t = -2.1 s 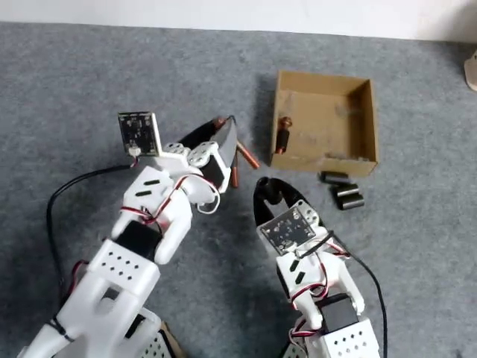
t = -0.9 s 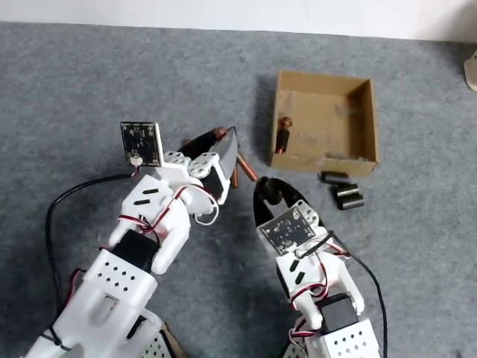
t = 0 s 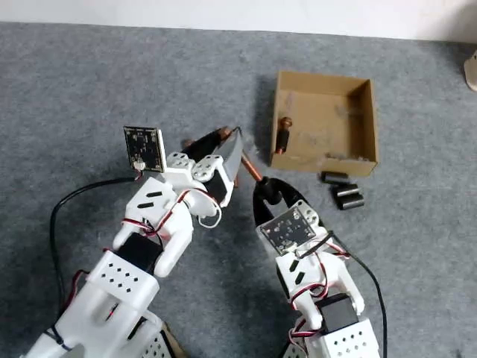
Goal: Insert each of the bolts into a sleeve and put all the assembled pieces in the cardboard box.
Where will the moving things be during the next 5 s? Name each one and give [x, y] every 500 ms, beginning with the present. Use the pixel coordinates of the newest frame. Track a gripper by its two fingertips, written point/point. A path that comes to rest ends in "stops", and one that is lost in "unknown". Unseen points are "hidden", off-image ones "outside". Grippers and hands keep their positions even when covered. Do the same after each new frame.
copper bolt: [244, 157] [246, 162] [259, 172] [275, 182] [284, 189] hidden hidden hidden [317, 147] stops
black sleeve: [270, 191] [267, 192] [273, 192] [281, 192] [285, 192] hidden hidden hidden [318, 146] stops
left gripper: [227, 131]/[239, 128] [230, 139]/[243, 136] [217, 154]/[247, 153] [201, 171]/[252, 172] [188, 182]/[251, 183] [180, 185]/[241, 183] [172, 188]/[231, 183] [168, 190]/[227, 183] stops
right gripper: [257, 188]/[274, 180] [255, 189]/[272, 180] [260, 190]/[278, 181] [267, 191]/[287, 183] [273, 183]/[295, 175] [281, 160]/[304, 154] [288, 137]/[314, 134] [302, 136]/[334, 133] [322, 162]/[354, 163] [332, 180]/[359, 186] [337, 186]/[358, 198]

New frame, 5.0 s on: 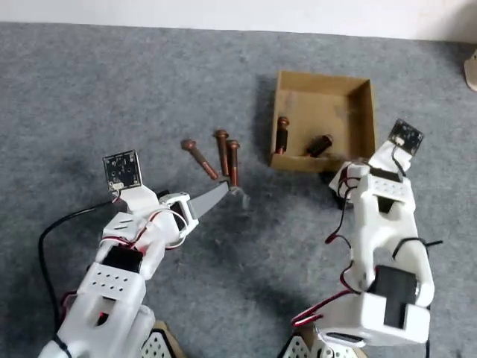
copper bolt: [200, 159] [200, 159] [200, 159] [200, 159] [200, 159] [200, 159] [200, 159] [200, 159] [199, 160] [191, 166] [190, 171]
black sleeve: [347, 191] hidden hidden hidden hidden [285, 214] [285, 214] [285, 214] [285, 214] [285, 214] [286, 199]
black sleeve: [351, 202] [313, 230] [283, 256] [286, 274] stops
left gripper: [168, 191]/[227, 183] [168, 191]/[227, 183] [168, 191]/[227, 183] [169, 189]/[227, 181] [169, 182]/[227, 169] [171, 175]/[229, 157] [171, 173]/[226, 145] [169, 175]/[215, 138] [170, 174]/[203, 146] [174, 169]/[189, 156] [183, 164]/[193, 159]
right gripper: [337, 186]/[358, 198] [329, 191]/[348, 199] [316, 198]/[335, 201] [290, 210]/[308, 208] [282, 213]/[299, 208] [277, 214]/[294, 209] [277, 214]/[294, 209] [277, 214]/[294, 209] [277, 214]/[294, 209] [277, 214]/[294, 209] [277, 197]/[295, 192]

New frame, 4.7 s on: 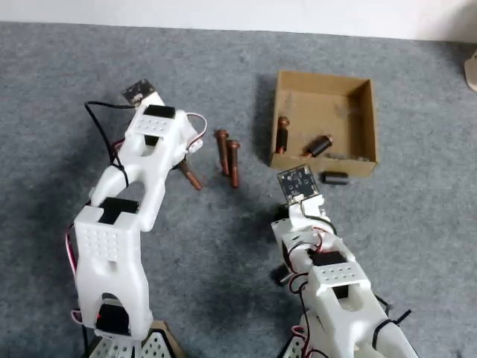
copper bolt: [186, 169] [194, 172] [218, 164] [233, 159] [236, 158] [240, 159] [247, 165] [255, 182] [267, 196] [286, 196] [300, 185]
black sleeve: [285, 214] [287, 189] [285, 180] [278, 186] [268, 189] [258, 194] [256, 198] [262, 200] [269, 200] [285, 193] [299, 185]
left gripper: [176, 166]/[186, 159] [187, 163]/[198, 159] [211, 151]/[224, 149] [224, 144]/[237, 141] [226, 141]/[238, 138] [229, 140]/[241, 136] [234, 145]/[253, 143] [242, 160]/[275, 162] [237, 171]/[284, 173] [184, 175]/[243, 163] [164, 192]/[223, 176]
right gripper: [277, 214]/[294, 209] [278, 186]/[296, 181] [274, 178]/[292, 172] [268, 184]/[286, 177] [257, 189]/[275, 180] [247, 195]/[265, 185] [246, 198]/[263, 188] [251, 200]/[269, 191] [259, 199]/[277, 190] [274, 189]/[292, 182] [290, 183]/[307, 178]

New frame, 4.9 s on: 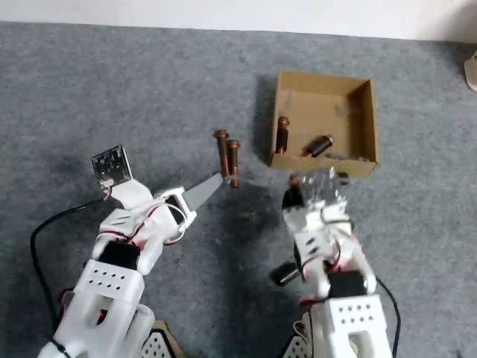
copper bolt: [317, 147] [317, 147] hidden hidden [326, 157] stops
black sleeve: [319, 146] hidden hidden hidden hidden [328, 158] stops
copper bolt: [297, 196] [311, 142] [307, 127] [293, 137] stops
black sleeve: [296, 196] [311, 141] [307, 125] [293, 134] stops
left gripper: [164, 191]/[223, 174] [165, 196]/[224, 187] [165, 198]/[225, 191] stops
right gripper: [287, 193]/[304, 188] [302, 140]/[320, 137] [305, 121]/[328, 120] [304, 130]/[339, 130] [304, 169]/[340, 170] [295, 222]/[328, 231] [284, 257]/[317, 266] [276, 266]/[307, 274] [268, 274]/[298, 283] [275, 268]/[299, 283] [281, 267]/[300, 282]

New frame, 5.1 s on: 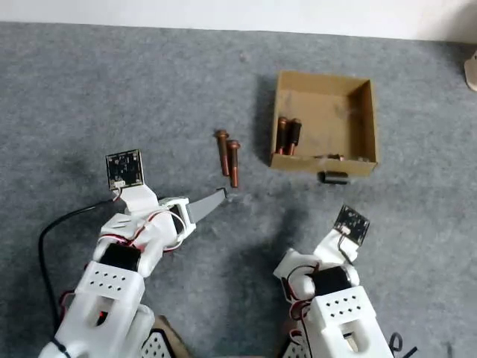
black sleeve: hidden hidden [312, 237] [303, 237] [303, 227] [307, 225] [308, 222] [308, 222] [309, 221] [311, 220] [307, 215]
copper bolt: [223, 152] [223, 152] [223, 152] [223, 152] [223, 152] [223, 152] [223, 152] [223, 152] [219, 152] [214, 153] [207, 149]
left gripper: [165, 198]/[225, 191] [165, 198]/[225, 191] [165, 198]/[225, 191] [165, 198]/[224, 190] [165, 190]/[213, 184] [168, 171]/[189, 167] [190, 148]/[212, 143] [205, 150]/[227, 147] [207, 151]/[226, 148] [205, 151]/[220, 150] [201, 148]/[214, 148]
right gripper: [282, 267]/[300, 282] [308, 261]/[323, 274] [303, 239]/[322, 242] [294, 235]/[313, 233] [294, 225]/[312, 222] [298, 224]/[316, 222] [299, 222]/[317, 219] [299, 222]/[317, 219] [300, 221]/[318, 218] [301, 220]/[319, 217] [297, 216]/[315, 211]

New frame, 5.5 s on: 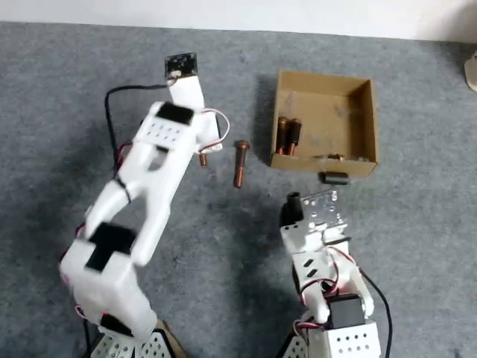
black sleeve: [295, 207] [260, 198] [260, 198] [261, 197] [264, 194] [272, 188] [273, 187] [272, 188] [272, 187] [268, 189] [265, 190]
copper bolt: [200, 139] [200, 128] [218, 136] [236, 144] [248, 150] stops
left gripper: [195, 142]/[207, 140] [195, 131]/[207, 127] [213, 140]/[225, 136] [231, 149]/[244, 145] [243, 155]/[256, 152] [244, 158]/[257, 155] [247, 156]/[260, 154] stops
right gripper: [285, 207]/[303, 200] [250, 198]/[268, 190] [250, 198]/[268, 190] [250, 197]/[268, 189] [253, 195]/[271, 186] [260, 189]/[278, 180] [261, 188]/[279, 180] [260, 188]/[279, 180] [260, 188]/[278, 179] [257, 189]/[275, 181] [254, 191]/[272, 183]

